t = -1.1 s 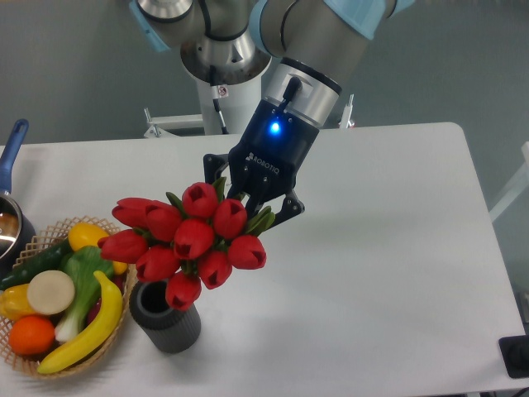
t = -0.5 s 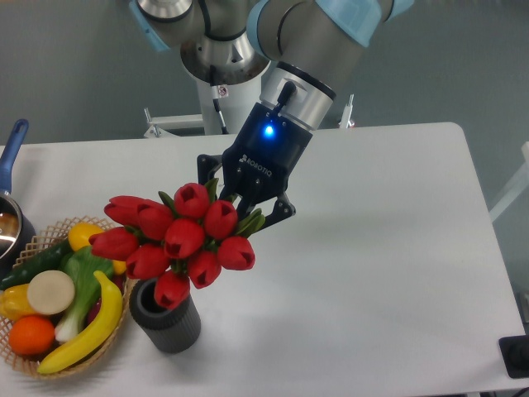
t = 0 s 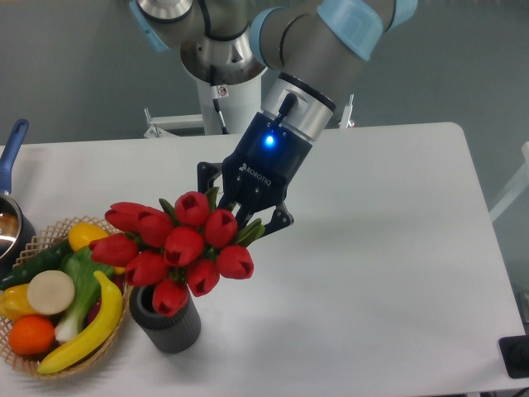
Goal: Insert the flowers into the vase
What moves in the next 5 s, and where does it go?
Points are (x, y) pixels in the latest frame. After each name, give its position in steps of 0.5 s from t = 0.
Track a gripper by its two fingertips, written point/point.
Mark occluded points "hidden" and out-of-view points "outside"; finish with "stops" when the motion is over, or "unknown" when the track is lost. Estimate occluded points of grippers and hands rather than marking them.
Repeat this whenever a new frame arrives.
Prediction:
red tulip bouquet: (179, 246) (145, 236) (101, 224) (68, 220) (75, 223) (103, 229) (121, 240) (126, 253) (130, 266) (133, 273) (138, 273)
gripper: (215, 259)/(204, 252) (183, 259)/(173, 250) (151, 259)/(142, 249) (100, 263)/(94, 252) (107, 262)/(101, 250) (125, 276)/(120, 265) (131, 286)/(126, 275) (132, 287)/(127, 276) (132, 298)/(127, 287) (137, 300)/(133, 289) (144, 298)/(139, 287)

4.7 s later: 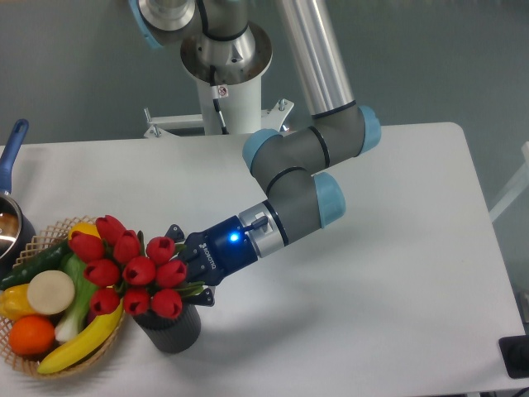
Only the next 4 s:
red tulip bouquet: (135, 273) (140, 273) (145, 279) (146, 283) (148, 275) (169, 280) (149, 282) (132, 284) (128, 285)
gripper: (139, 299)/(134, 288) (144, 298)/(139, 288) (147, 305)/(143, 294) (150, 308)/(145, 297) (151, 309)/(144, 293) (160, 315)/(144, 282) (164, 317)/(145, 276) (180, 303)/(154, 256) (228, 275)/(194, 235)

